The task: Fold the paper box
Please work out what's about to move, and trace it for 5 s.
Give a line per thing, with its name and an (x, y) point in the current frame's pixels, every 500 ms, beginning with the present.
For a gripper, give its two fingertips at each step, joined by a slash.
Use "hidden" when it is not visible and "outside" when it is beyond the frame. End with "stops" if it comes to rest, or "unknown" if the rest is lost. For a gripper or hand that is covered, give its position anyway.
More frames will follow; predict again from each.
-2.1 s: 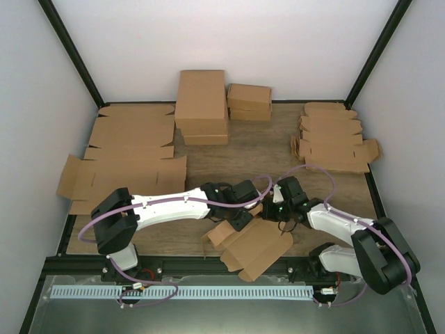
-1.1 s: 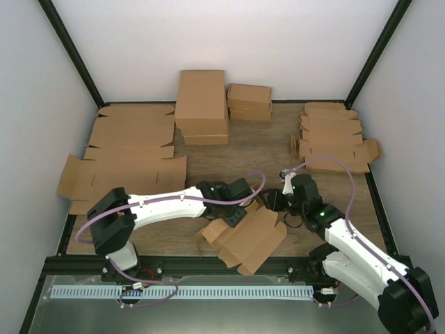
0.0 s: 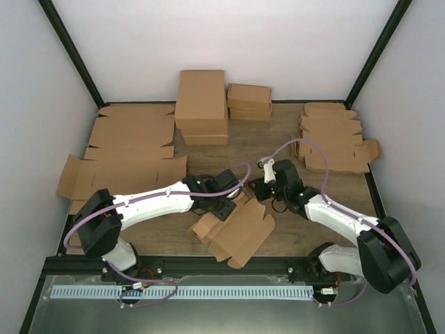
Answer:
small brown cardboard box: (234, 228) (235, 229) (236, 230) (236, 230) (237, 230) (238, 233) (239, 235) (239, 235) (239, 236) (239, 238) (236, 238)
robot's left gripper: (219, 202)/(230, 211) (218, 203)/(229, 211) (218, 204)/(230, 211) (219, 203)/(231, 210) (220, 201)/(232, 208) (223, 206)/(234, 214) stops
robot's right gripper: (249, 184)/(253, 182) (246, 183)/(246, 183) (247, 186)/(247, 186) (246, 185)/(246, 185) (245, 192)/(245, 192) (241, 202)/(248, 204) (245, 197)/(258, 196) (263, 186)/(270, 187) (253, 193)/(256, 193) (251, 202)/(255, 201) (248, 201)/(253, 198)

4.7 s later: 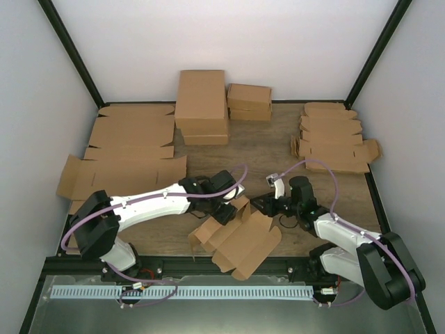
small brown cardboard box: (238, 237) (234, 238) (234, 238) (236, 238) (238, 237) (241, 234) (242, 223) (240, 201) (238, 183) stops
robot's left gripper: (224, 209)/(234, 217) (221, 209)/(230, 216) (223, 207)/(231, 214) (223, 207)/(232, 214) (227, 206)/(235, 213) (230, 205)/(238, 209) (231, 199)/(245, 206) (199, 169)/(219, 179) (187, 188)/(203, 187) (199, 183)/(213, 182) (211, 178)/(212, 178)
robot's right gripper: (250, 201)/(254, 199) (247, 201)/(252, 198) (246, 207)/(250, 203) (243, 209)/(249, 204) (244, 204)/(249, 201) (248, 199)/(251, 198) (252, 196)/(253, 196) (260, 190)/(261, 190) (264, 178)/(265, 178) stops

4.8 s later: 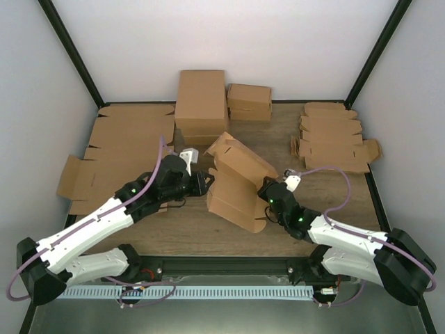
small brown cardboard box: (240, 183) (236, 186) (232, 190) (228, 193) (233, 194) (233, 194) (232, 195) (233, 196) stops
robot's left gripper: (209, 179)/(214, 178) (209, 174)/(209, 174) (211, 181)/(211, 181) (212, 184)/(217, 186) (207, 174)/(221, 178) (212, 171)/(219, 171) (223, 172)/(227, 172) (225, 174)/(228, 174) stops
robot's right gripper: (266, 178)/(267, 179) (259, 180)/(268, 187) (249, 194)/(262, 199) (254, 194)/(265, 197) (254, 178)/(266, 181) (256, 175)/(265, 178) (255, 177)/(262, 179) (253, 178)/(260, 180) stops

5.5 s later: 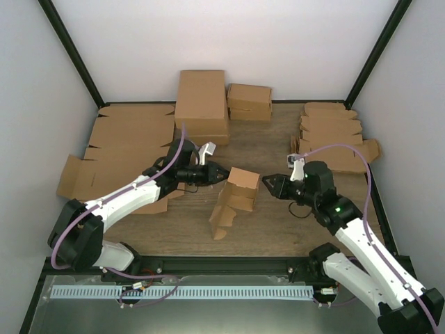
robot's left gripper: (229, 175)/(231, 175) (228, 175)/(231, 175) (229, 175)/(231, 174) (229, 175)/(231, 174) (228, 175)/(231, 174) (225, 171)/(228, 170) (225, 173)/(228, 173) (216, 168)/(219, 167) (222, 172)/(224, 171) (225, 172)/(227, 170) (222, 170)/(227, 167)
robot's right gripper: (263, 178)/(271, 179) (249, 164)/(259, 157) (238, 185)/(246, 173) (239, 187)/(247, 173) (242, 187)/(248, 173) (241, 189)/(247, 176) (239, 184)/(243, 174) (236, 183)/(241, 172) (234, 182)/(239, 171) (232, 180)/(236, 171) (233, 173)/(234, 171)

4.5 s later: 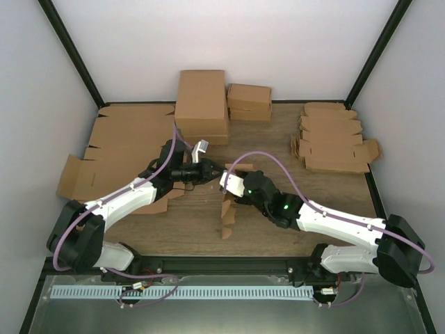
small brown cardboard box: (236, 195) (233, 203) (229, 210) (225, 218) (225, 216) (225, 214) stops
robot's left gripper: (225, 172)/(227, 170) (221, 167)/(227, 164) (183, 135)/(194, 135) (182, 177)/(196, 181) (206, 189)/(220, 203) (211, 194)/(217, 199) (213, 194)/(214, 194) (215, 194)/(215, 194) (217, 191)/(217, 191) stops
robot's right gripper: (232, 180)/(236, 171) (233, 173)/(234, 171) (236, 169)/(238, 168) (247, 204)/(248, 204) (245, 206)/(246, 205) (243, 205)/(244, 204) (243, 206)/(248, 204) (242, 207)/(249, 204) (245, 212)/(255, 209) (252, 217)/(253, 217) (248, 218)/(253, 217)

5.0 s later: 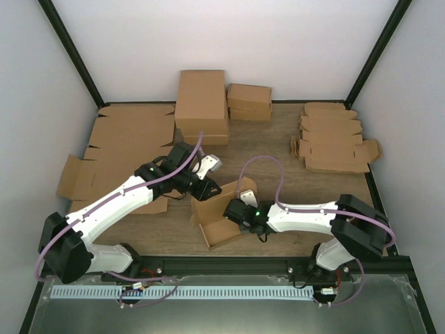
small brown cardboard box: (225, 212) (222, 211) (226, 193) (230, 190) (230, 191) (229, 190) (229, 187) (229, 187) (229, 189) stops
robot's left gripper: (217, 188)/(220, 191) (204, 177)/(219, 187) (175, 173)/(196, 178) (180, 179)/(199, 182) (189, 180)/(206, 184) (190, 180)/(206, 184) (193, 178)/(204, 180) (196, 178)/(202, 179) (202, 182)/(206, 183) (205, 183)/(207, 182) (206, 184)/(209, 183)
robot's right gripper: (247, 219)/(253, 217) (246, 215)/(248, 214) (253, 198)/(254, 198) (247, 184)/(265, 183) (251, 177)/(272, 170) (246, 171)/(263, 163) (249, 166)/(265, 159) (252, 169)/(262, 165) (253, 174)/(261, 172) (255, 180)/(264, 179) (251, 183)/(258, 183)

